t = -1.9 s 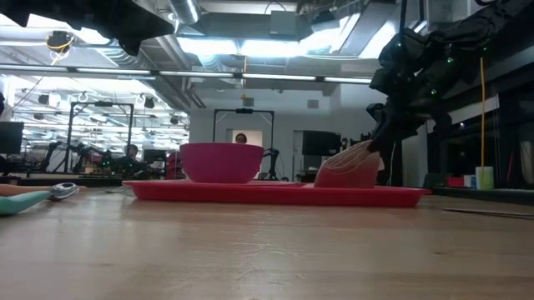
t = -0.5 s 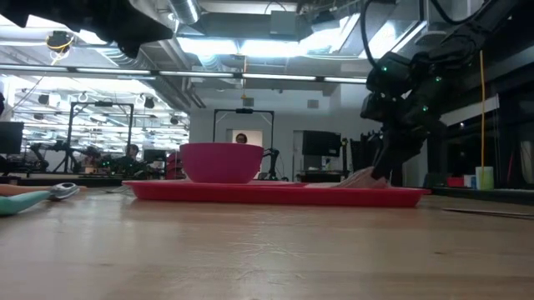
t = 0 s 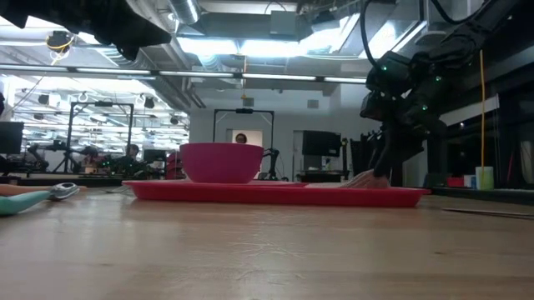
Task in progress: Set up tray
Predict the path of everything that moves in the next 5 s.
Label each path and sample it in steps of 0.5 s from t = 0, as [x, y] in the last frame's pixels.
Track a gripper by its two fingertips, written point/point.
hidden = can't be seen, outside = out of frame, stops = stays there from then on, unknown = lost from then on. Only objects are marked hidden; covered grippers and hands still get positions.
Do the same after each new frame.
folded paper napkin: [354, 182] [344, 186] stops
robot's left gripper: [170, 39]/[170, 39] [170, 39]/[170, 38] [170, 38]/[170, 38] [164, 58]/[164, 58] [149, 88]/[149, 88] [126, 91]/[126, 91] [106, 104]/[106, 104] [107, 118]/[107, 118] [148, 117]/[148, 117] [148, 143]/[148, 143] [142, 155]/[142, 155]
robot's right gripper: [374, 173]/[367, 176] [359, 131]/[354, 138] [335, 103]/[335, 103] [316, 93]/[316, 93] [332, 107]/[333, 108] [329, 97]/[329, 97] [328, 93]/[328, 93] [327, 89]/[327, 89] [324, 88]/[325, 88] [324, 91]/[324, 91] [326, 97]/[326, 98]

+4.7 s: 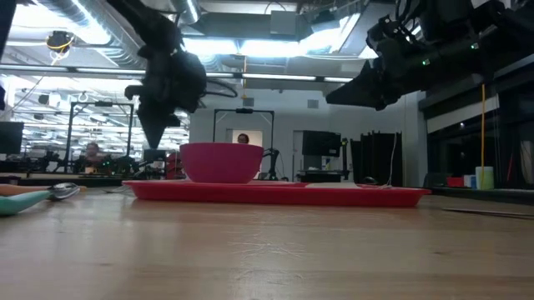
robot's left gripper: [153, 148]/[153, 148] [143, 154]/[143, 154] [152, 156]/[152, 156] [152, 157]/[149, 156] [153, 157]/[147, 154] [147, 161]/[139, 158] [146, 165]/[138, 163] [138, 176]/[128, 173] [134, 188]/[125, 185] [125, 188]/[116, 185] [125, 188]/[116, 185]

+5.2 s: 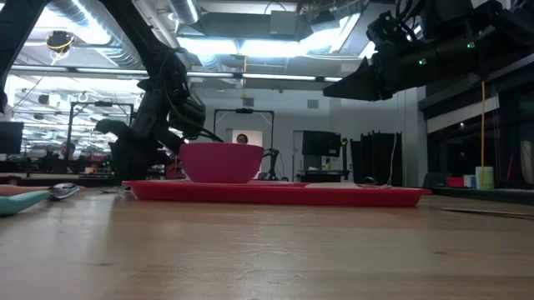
fork with orange handle: [53, 190] [48, 183] [45, 189] [78, 174] [110, 155] [140, 126] [166, 106] [204, 97] [242, 88] [272, 82] [291, 78]
robot's left gripper: [125, 188]/[117, 185] [121, 190]/[117, 188] [115, 181]/[115, 181] [130, 157]/[130, 157] [143, 106]/[143, 106] [148, 75]/[148, 75] [162, 58]/[162, 58] [189, 43]/[189, 43] [220, 31]/[220, 31] [251, 39]/[251, 39] [263, 29]/[263, 29]
robot's right gripper: [323, 91]/[323, 91] [323, 91]/[323, 91] [323, 91]/[324, 91] [323, 91]/[324, 91] [323, 91]/[324, 92] [324, 92]/[324, 92] [324, 92]/[324, 92] [324, 90]/[325, 90] [323, 86]/[324, 87] [326, 66]/[326, 66] [332, 50]/[332, 50]

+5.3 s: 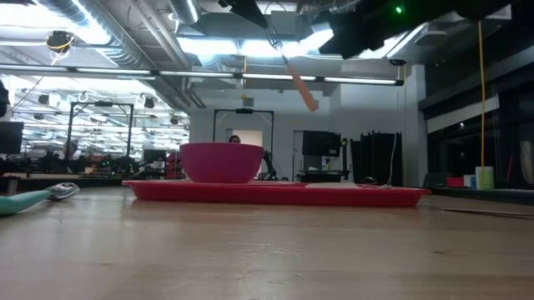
fork with orange handle: [295, 73] [296, 72] [297, 71] [296, 71] [298, 68] [301, 65] [303, 62] stops
robot's right gripper: [321, 49]/[321, 49] [305, 40]/[306, 39] [301, 58]/[309, 52] [297, 67]/[308, 61] [297, 75]/[306, 68] [298, 72]/[307, 64] [301, 74]/[310, 66] [306, 74]/[315, 66] [304, 70]/[308, 67] stops

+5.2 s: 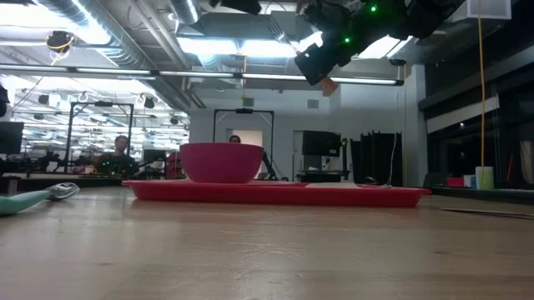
fork with orange handle: [305, 61] [306, 57] [312, 57] [325, 69] [330, 86] [351, 100] [357, 99] [352, 119] [348, 139] [343, 158] [343, 169]
robot's left gripper: [258, 13]/[260, 11] outside [208, 8]/[208, 8] [197, 46]/[197, 46] [194, 56]/[194, 56] [194, 57]/[194, 57] [194, 56]/[194, 56] [195, 52]/[195, 52] stops
robot's right gripper: [304, 67]/[308, 64] [307, 62]/[311, 59] [308, 67]/[313, 65] [318, 72]/[324, 72] [323, 95]/[329, 96] [342, 103]/[348, 105] [349, 103]/[356, 105] [348, 119]/[356, 121] [342, 147]/[350, 148] [336, 163]/[343, 164] [332, 172]/[340, 174]

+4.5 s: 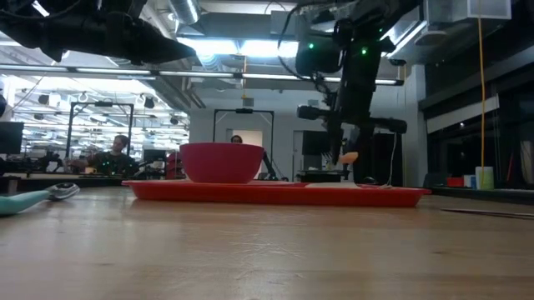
fork with orange handle: [343, 158] [343, 169] [343, 181] [341, 185] [342, 184] [344, 179] [344, 181] [342, 182] [342, 182] [340, 187] [340, 187]
robot's right gripper: [336, 163]/[343, 164] [332, 172]/[340, 174] [334, 190]/[342, 192] [331, 190]/[339, 192] [331, 187]/[339, 189] [335, 182]/[343, 184] [335, 185]/[343, 187] [333, 186]/[341, 188] [333, 186]/[340, 188] [331, 185]/[341, 188] [340, 188]/[349, 190]

